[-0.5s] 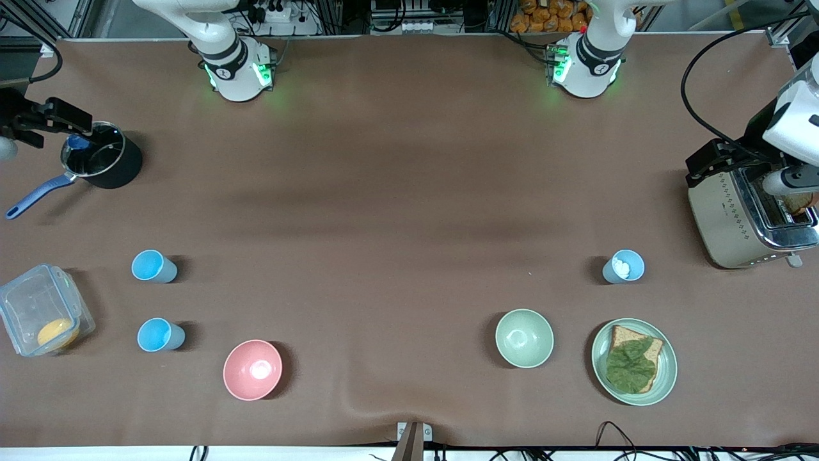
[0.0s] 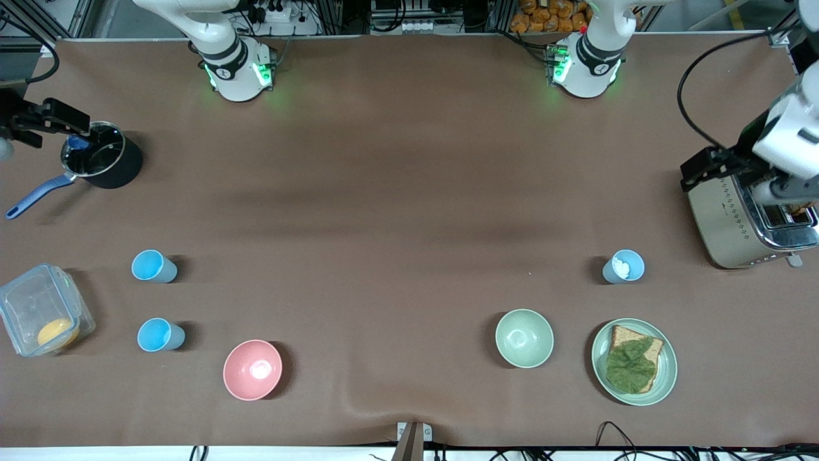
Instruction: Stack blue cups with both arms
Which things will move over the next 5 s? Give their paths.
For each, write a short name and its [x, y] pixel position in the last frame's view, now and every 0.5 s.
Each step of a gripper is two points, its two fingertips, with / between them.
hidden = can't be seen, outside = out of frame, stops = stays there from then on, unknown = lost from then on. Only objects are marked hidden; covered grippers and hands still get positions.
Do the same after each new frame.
bright blue cup: [154, 266] [154, 266] [154, 266] [154, 266] [155, 266] [155, 266] [157, 254] [181, 237] [248, 228] [311, 220] [352, 213]
pale blue cup with white contents: [623, 266] [623, 266] [623, 266] [622, 266] [620, 265] [550, 260] [446, 218] [403, 203] [403, 208] stops
robot's left gripper: [685, 188]/[739, 183] [661, 247]/[704, 243] [638, 260]/[675, 257] [626, 266]/[657, 263] [632, 265]/[636, 264] [563, 261]/[564, 261] [456, 217]/[457, 217] [414, 201]/[415, 201] [404, 208]/[426, 208] [498, 229]/[539, 217] [649, 224]/[697, 211]
robot's right gripper: [45, 143]/[96, 140] [62, 156]/[109, 152] [100, 237]/[135, 231] [102, 264]/[137, 258] [113, 267]/[146, 263] [133, 264]/[147, 263] [144, 254]/[145, 254] [164, 237]/[166, 237] [231, 225]/[232, 225] [311, 215]/[313, 215] [379, 198]/[381, 199]

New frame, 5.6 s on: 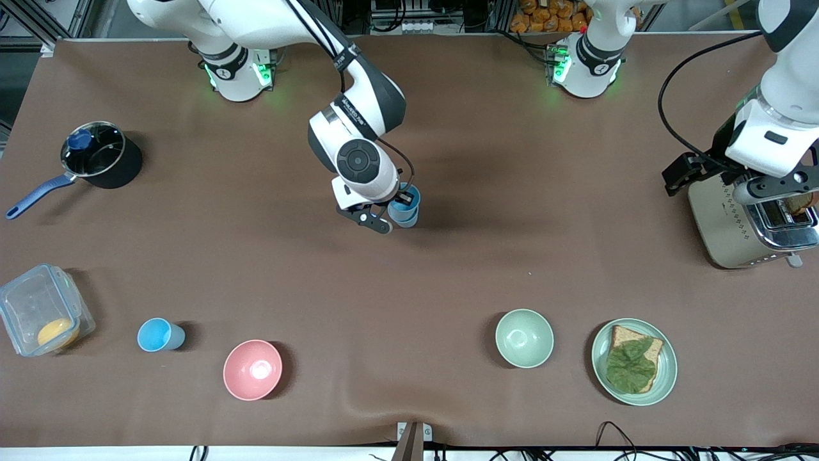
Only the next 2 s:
robot's left gripper: [670, 194]/[721, 183] [671, 185]/[722, 174] [673, 181]/[724, 171] [668, 177]/[717, 168] [667, 176]/[717, 167]
robot's right gripper: [392, 195]/[393, 195] [384, 196]/[395, 201] [270, 211]/[305, 219] [205, 226]/[239, 225] [121, 218]/[159, 209]

